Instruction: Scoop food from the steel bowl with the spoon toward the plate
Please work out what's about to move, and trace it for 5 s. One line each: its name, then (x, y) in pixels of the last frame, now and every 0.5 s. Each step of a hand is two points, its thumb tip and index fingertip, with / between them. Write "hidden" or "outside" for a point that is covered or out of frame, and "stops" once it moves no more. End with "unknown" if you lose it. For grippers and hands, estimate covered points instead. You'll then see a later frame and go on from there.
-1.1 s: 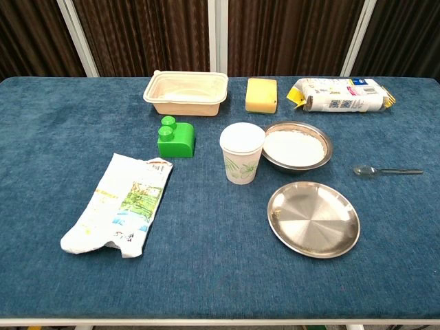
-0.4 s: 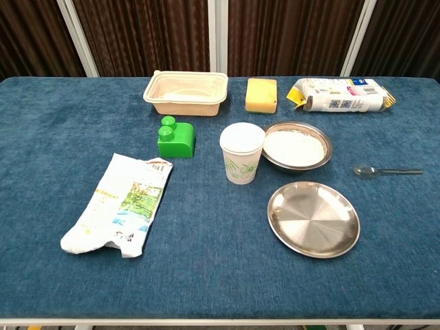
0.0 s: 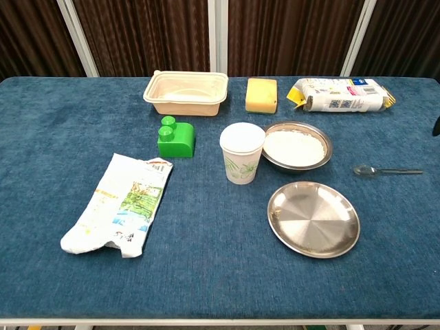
clear plastic spoon: (386, 171) (386, 171) (386, 171) (386, 171) (387, 170) (379, 155) (360, 120) (302, 135) (294, 140) (306, 131) (302, 120)
five-fingered robot hand: (439, 162)/(434, 135) (407, 177)/(393, 161) (398, 175)/(388, 166) (395, 176)/(387, 168) (395, 175)/(389, 168) (389, 156)/(384, 152) (375, 115)/(368, 113) (317, 127)/(309, 125) (305, 135)/(298, 132) (323, 125)/(317, 122) (319, 116)/(313, 113)

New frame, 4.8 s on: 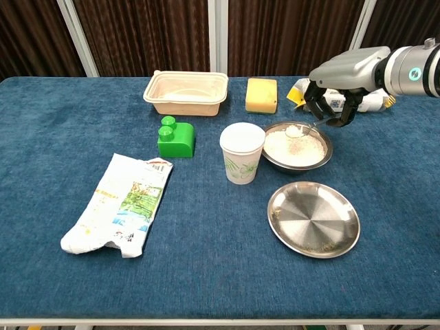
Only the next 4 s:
clear plastic spoon: (309, 126) (291, 110) (264, 114) (243, 116) (248, 109) (283, 109) (309, 169) (319, 209) (311, 216)
five-fingered robot hand: (327, 122)/(321, 119) (307, 107)/(302, 105) (279, 105)/(272, 102) (256, 100)/(248, 97) (261, 96)/(252, 94) (299, 103)/(291, 98) (322, 165)/(316, 159) (338, 204)/(322, 185) (340, 206)/(311, 168)

